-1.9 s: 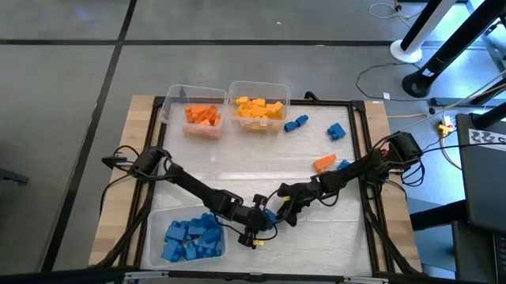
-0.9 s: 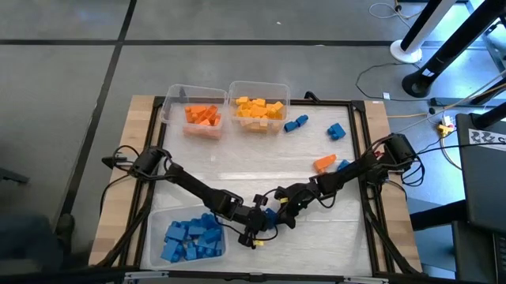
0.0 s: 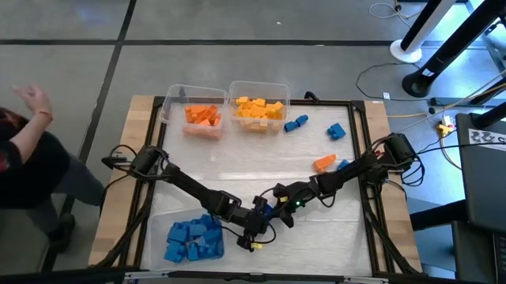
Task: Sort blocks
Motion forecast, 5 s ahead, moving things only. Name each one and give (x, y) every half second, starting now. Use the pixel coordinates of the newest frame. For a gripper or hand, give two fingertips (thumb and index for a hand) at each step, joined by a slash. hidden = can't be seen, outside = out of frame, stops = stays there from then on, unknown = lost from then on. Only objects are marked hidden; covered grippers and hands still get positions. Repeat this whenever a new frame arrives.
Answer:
blue block: (266, 211) (254, 207) (232, 208) (210, 223) stops
human hand: (13, 88)/(30, 85) (0, 28)/(2, 6) outside outside outside outside outside outside outside outside outside
robot's left gripper: (268, 225)/(267, 229) (255, 222)/(254, 226) (222, 216)/(221, 221) (202, 193)/(203, 198) (200, 190)/(201, 195) (200, 190)/(201, 195) (200, 190)/(201, 195) (202, 192)/(203, 196) (206, 193)/(206, 198) stops
robot's right gripper: (268, 217)/(268, 217) (260, 212)/(260, 211) (240, 210)/(240, 210) (218, 231)/(218, 230) (215, 231)/(212, 225) (216, 233)/(210, 220) (231, 223)/(223, 211) (288, 179)/(282, 169) (321, 171)/(318, 160) (321, 173)/(326, 164) (321, 175)/(327, 167)

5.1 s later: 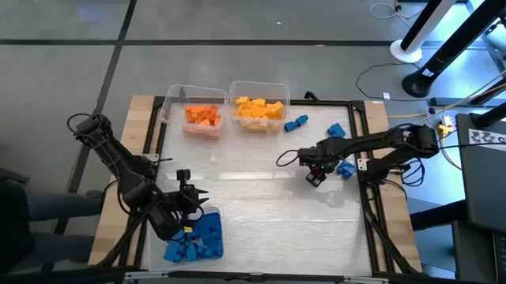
robot's right gripper: (320, 175)/(326, 168) (317, 175)/(324, 168) (322, 180)/(329, 173) (319, 167)/(322, 157) (318, 164)/(320, 154) (315, 167)/(322, 159) (314, 169)/(323, 164) (315, 169)/(325, 166) stops

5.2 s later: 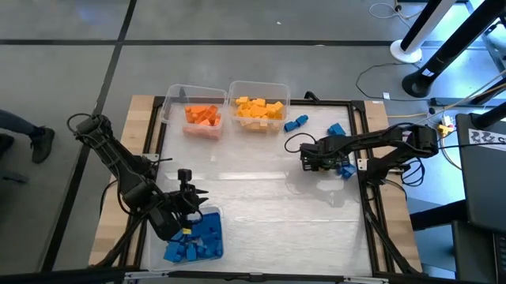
orange block: (324, 163) hidden hidden hidden (261, 158) (259, 172) (259, 179) (259, 181) (258, 182) (244, 166) (226, 143)
robot's left gripper: (209, 192)/(209, 197) (209, 192)/(209, 196) (206, 189)/(207, 194) (203, 170)/(204, 175) (225, 167)/(227, 172) (255, 175)/(255, 185) (259, 179)/(256, 188) (260, 178)/(257, 185) (258, 182)/(257, 182) (256, 182)/(256, 182) (225, 146)/(225, 146)
robot's right gripper: (317, 166)/(327, 165) (319, 162)/(324, 161) (311, 161)/(316, 159) (268, 158)/(271, 154) (261, 171)/(261, 164) (262, 186)/(262, 179) (264, 194)/(263, 187) (264, 196)/(262, 189) (264, 195)/(262, 188) (262, 188)/(261, 179) (262, 188)/(261, 175)

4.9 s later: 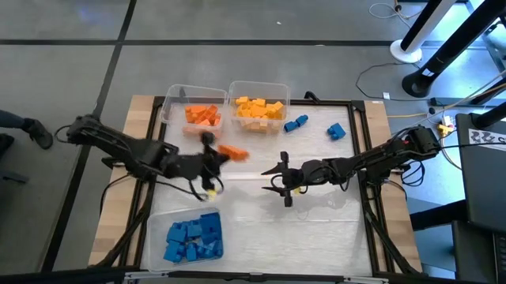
orange block: (233, 152) (195, 106) (190, 96) hidden hidden hidden hidden (187, 116) stops
robot's left gripper: (234, 158)/(234, 158) (195, 111)/(196, 111) (186, 99)/(186, 100) (187, 100)/(187, 101) (188, 102)/(189, 103) (188, 103)/(188, 104) (187, 100)/(191, 107) (181, 107)/(188, 112) (188, 132)/(192, 137) (202, 140)/(205, 147) (203, 144)/(205, 150)
robot's right gripper: (262, 187)/(261, 174) (262, 188)/(261, 175) (262, 187)/(261, 174) (262, 187)/(261, 174) (262, 187)/(261, 174) (263, 187)/(262, 175) (263, 187)/(262, 174) (279, 160)/(280, 148) (305, 146)/(310, 137) (327, 129)/(336, 124) (334, 130)/(342, 125)

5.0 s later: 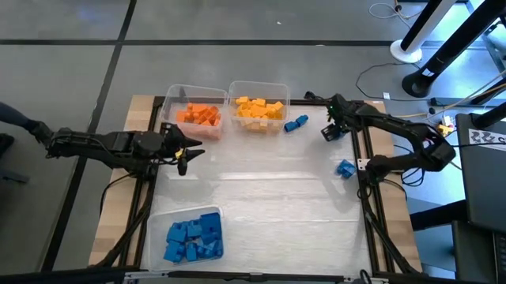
blue block: (336, 132) (336, 132) (334, 133) (326, 140) (316, 150) (302, 162) (296, 166) (296, 164) (290, 164) (284, 167) (272, 169)
robot's right gripper: (333, 130)/(342, 125) (334, 129)/(342, 124) (329, 137)/(337, 133) (322, 144)/(329, 139) (312, 158)/(317, 151) (290, 165)/(292, 159) (291, 165)/(291, 156) (299, 165)/(298, 156) (293, 168)/(292, 158) (286, 171)/(285, 163) (273, 171)/(273, 163)

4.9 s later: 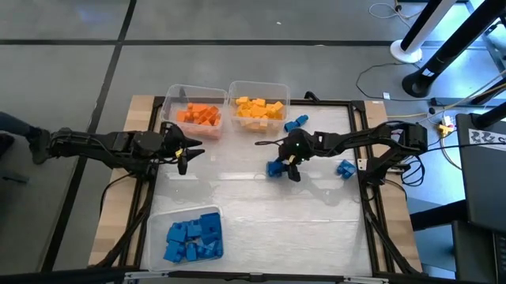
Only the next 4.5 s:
blue block: (275, 169) (251, 174) (235, 192) (219, 211) (205, 226) (197, 230) stops
robot's right gripper: (276, 171)/(275, 164) (255, 176)/(253, 167) (230, 218)/(224, 208) (211, 228)/(205, 218) (213, 230)/(204, 216) (240, 217)/(230, 202) (295, 185)/(288, 171) (325, 178)/(325, 164) (338, 172)/(343, 160) (335, 167)/(343, 156)

